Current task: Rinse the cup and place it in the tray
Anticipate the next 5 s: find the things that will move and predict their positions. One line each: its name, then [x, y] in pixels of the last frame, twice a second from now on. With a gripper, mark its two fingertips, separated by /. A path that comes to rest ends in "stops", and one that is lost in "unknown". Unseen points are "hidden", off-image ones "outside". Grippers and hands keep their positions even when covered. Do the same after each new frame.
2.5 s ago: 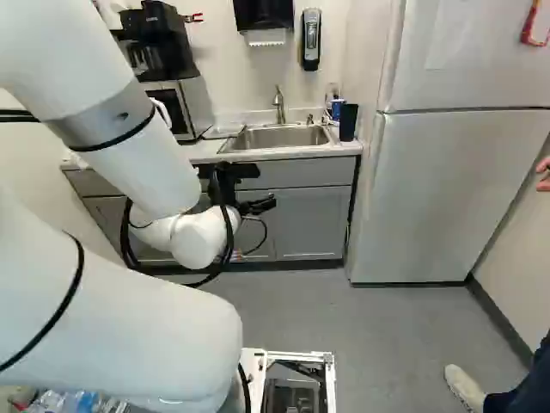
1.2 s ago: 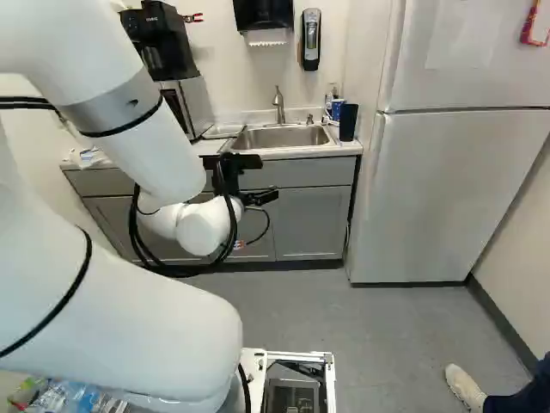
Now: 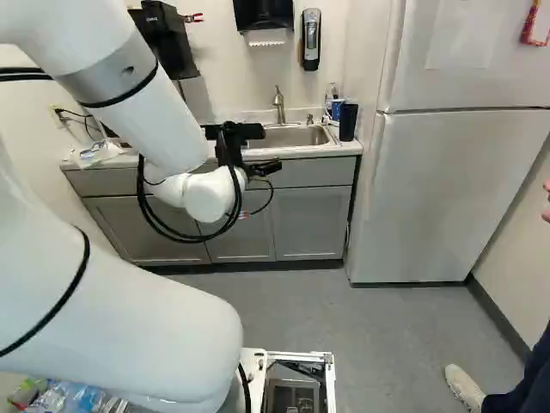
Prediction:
black robot gripper: [235, 167]/[280, 164] [235, 156]/[281, 154] [235, 144]/[281, 142] [235, 135]/[281, 132] [235, 127]/[281, 124] [235, 119]/[281, 116] [234, 110]/[281, 108] [234, 102]/[280, 100] [233, 94]/[280, 92] [232, 85]/[280, 84] [231, 76]/[279, 74]

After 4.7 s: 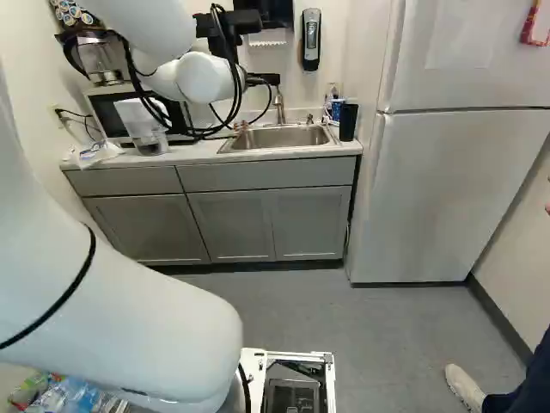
dark navy tumbler cup: [348, 122] [348, 122] [348, 122] [349, 123] [349, 124] [349, 126] [333, 129] [330, 134] [331, 140] stops
metal faucet handle: [278, 94] [278, 94] [278, 94] [277, 94] [274, 94] [272, 95] [252, 95] [245, 98] [240, 100] stops
black robot gripper: [232, 82]/[279, 80] [231, 72]/[278, 70] stops

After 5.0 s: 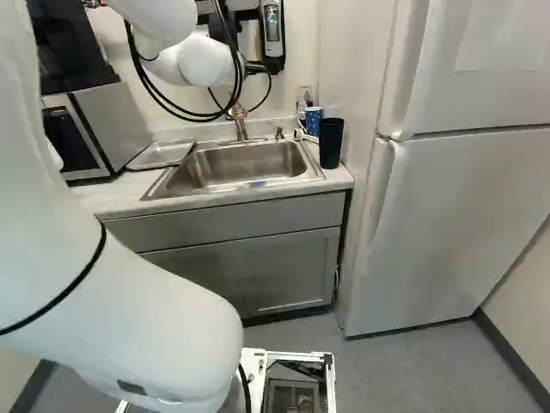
black robot gripper: [231, 70]/[278, 68] [229, 75]/[272, 74] [227, 80]/[266, 79] [226, 85]/[264, 86] [228, 90]/[263, 93] [231, 91]/[265, 95] [233, 91]/[266, 95] [235, 91]/[266, 94] [235, 85]/[267, 88] [233, 83]/[266, 86] [228, 84]/[263, 86]

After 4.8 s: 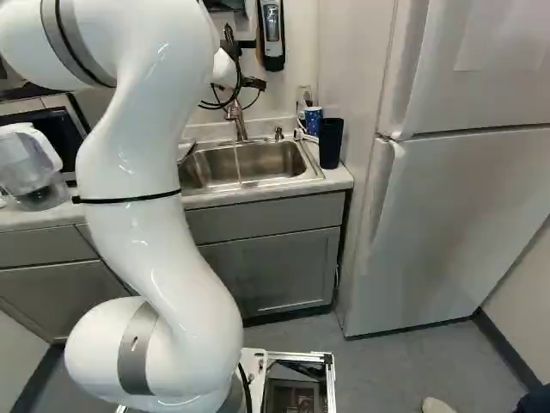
black robot gripper: [231, 83]/[266, 86] [223, 84]/[260, 87] [216, 90]/[255, 94] [208, 112]/[251, 114] [202, 133]/[247, 134] [198, 145]/[243, 145] [199, 144]/[244, 144] [203, 138]/[247, 142] [209, 130]/[253, 138] [216, 120]/[259, 133] [226, 110]/[267, 128]

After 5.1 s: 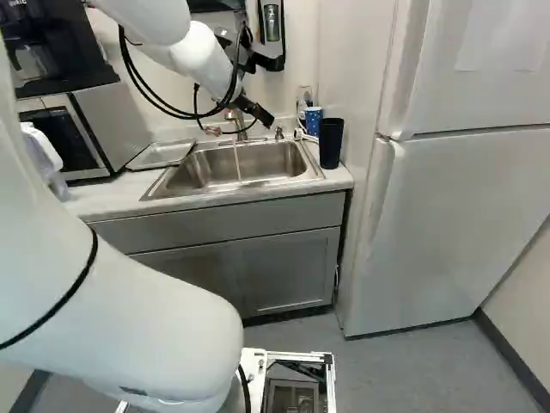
black robot gripper: [229, 108]/[269, 127] [241, 107]/[280, 126] [254, 106]/[290, 125] [263, 108]/[298, 129] [270, 116]/[304, 136] [278, 126]/[308, 146] [285, 135]/[311, 156] [291, 138]/[315, 159] [299, 133]/[322, 154] [306, 131]/[330, 150] [313, 129]/[336, 148]

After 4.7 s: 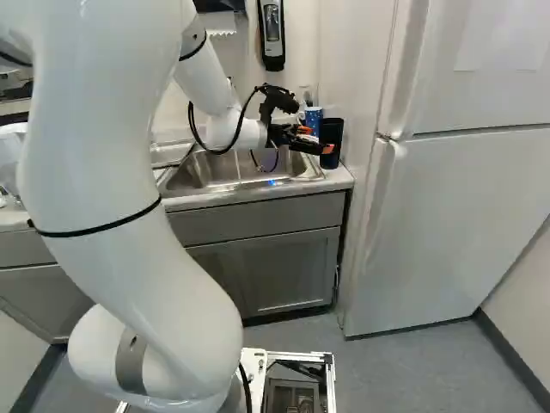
dark navy tumbler cup: [331, 143] [331, 143] [331, 143] [331, 143] [330, 142] [330, 142] [326, 128] [321, 114] [315, 106] [306, 103] [297, 105]
black robot gripper: [309, 130]/[333, 149] [315, 129]/[338, 147] [321, 128]/[344, 145] [325, 130]/[346, 147] [327, 132]/[345, 146] [328, 132]/[344, 144] [323, 120]/[340, 130] [318, 107]/[337, 116] [310, 101]/[329, 107] [299, 99]/[320, 103] [288, 103]/[311, 105]

